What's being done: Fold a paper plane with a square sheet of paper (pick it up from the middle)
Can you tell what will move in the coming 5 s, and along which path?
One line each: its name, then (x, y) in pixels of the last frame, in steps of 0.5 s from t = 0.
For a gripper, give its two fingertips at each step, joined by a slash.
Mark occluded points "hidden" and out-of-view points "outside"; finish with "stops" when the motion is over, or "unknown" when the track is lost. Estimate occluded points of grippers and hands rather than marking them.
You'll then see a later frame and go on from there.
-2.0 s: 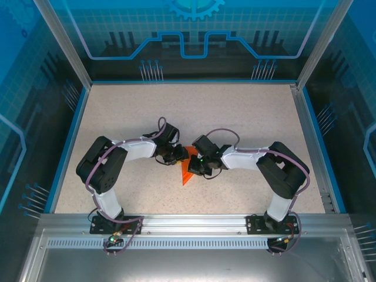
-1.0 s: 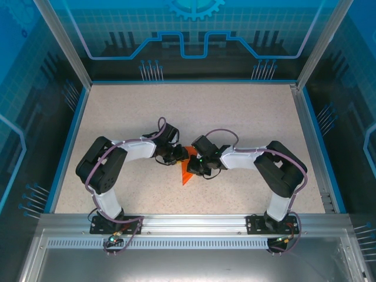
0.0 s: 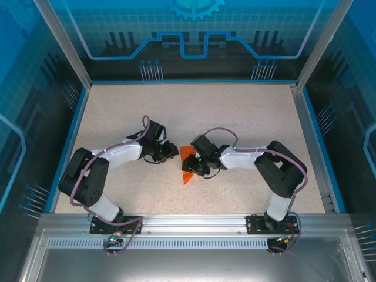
robot's left gripper: (172, 157)/(177, 154) (179, 164)/(181, 163) (181, 165)/(184, 164) (183, 163)/(186, 162) (184, 166)/(184, 165) stops
robot's right gripper: (184, 169)/(191, 171) (188, 171)/(189, 171) (188, 170)/(190, 171) (189, 170)/(191, 171) (189, 170)/(191, 171) (189, 170)/(191, 171) (190, 166)/(192, 166) (195, 168)/(196, 168) (193, 169)/(194, 169) (193, 168)/(194, 169) (193, 162)/(193, 162)

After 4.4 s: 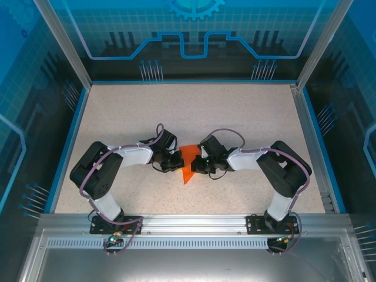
robot's right gripper: (192, 169)/(193, 169) (198, 164)/(198, 164) (192, 163)/(193, 163) (206, 160)/(207, 160) (189, 172)/(189, 172) (186, 179)/(186, 179) (186, 181)/(187, 181) (185, 183)/(186, 183) (197, 160)/(198, 161) (193, 165)/(194, 165) (194, 166)/(195, 166)

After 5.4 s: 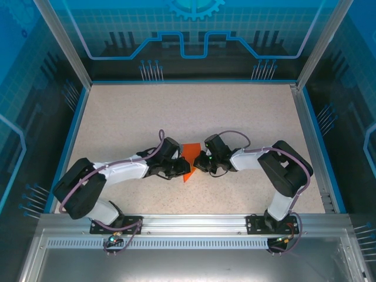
robot's left gripper: (188, 171)/(190, 171) (193, 171)/(193, 171) (192, 173)/(192, 172) (191, 173)/(191, 173) (187, 174)/(187, 174) (185, 177)/(185, 177) (191, 173)/(191, 173) (189, 175)/(189, 175) (186, 177)/(186, 177) (182, 182)/(182, 182) (186, 172)/(186, 172)

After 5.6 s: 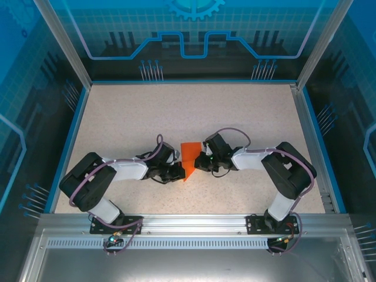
orange folded paper: (190, 159) (190, 159) (190, 159) (190, 159) (190, 159) (190, 159) (190, 159) (192, 155) (196, 149) (203, 150) (202, 157)
robot's left gripper: (185, 177)/(185, 177) (185, 177)/(185, 177) (184, 177)/(184, 177) (184, 176)/(186, 175) (186, 164)/(186, 164) (182, 165)/(182, 165) (182, 165)/(182, 165) (181, 165)/(182, 165) (174, 155)/(185, 153) (171, 159)/(182, 158) (182, 165)/(190, 169)
robot's right gripper: (195, 166)/(196, 166) (190, 171)/(191, 171) (199, 161)/(200, 162) (205, 150)/(210, 152) (200, 158)/(207, 161) (198, 162)/(205, 165) (195, 160)/(201, 163) (197, 162)/(197, 162) (202, 154)/(202, 154) (203, 148)/(203, 148) (203, 156)/(203, 156)

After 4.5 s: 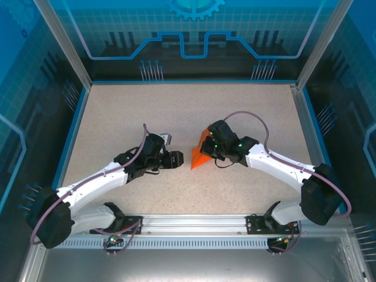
orange folded paper: (203, 150) (202, 157) (201, 160) (200, 160) (200, 161) (200, 162) stops
robot's left gripper: (171, 159)/(182, 158) (182, 165)/(190, 169) (189, 164)/(195, 170) (191, 166)/(194, 169) (193, 167)/(193, 167) (193, 167)/(193, 167) (194, 168)/(194, 168) (193, 169)/(193, 169) (192, 171)/(193, 171) (190, 172)/(193, 172) (189, 171)/(193, 170)
robot's right gripper: (203, 148)/(203, 148) (203, 156)/(203, 156) (201, 160)/(201, 160) (200, 160)/(200, 160) (198, 157)/(204, 162) (204, 158)/(212, 163) (200, 159)/(207, 162) (199, 160)/(205, 163) (200, 162)/(205, 165) stops

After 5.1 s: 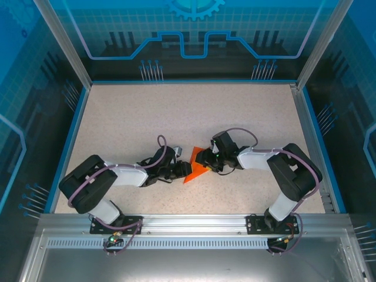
robot's left gripper: (188, 171)/(192, 170) (184, 167)/(189, 166) (190, 169)/(192, 169) (190, 169)/(191, 168) (190, 169)/(190, 169) (190, 169)/(190, 169) (187, 162)/(189, 161) (190, 161)/(191, 160) (190, 167)/(191, 167) stops

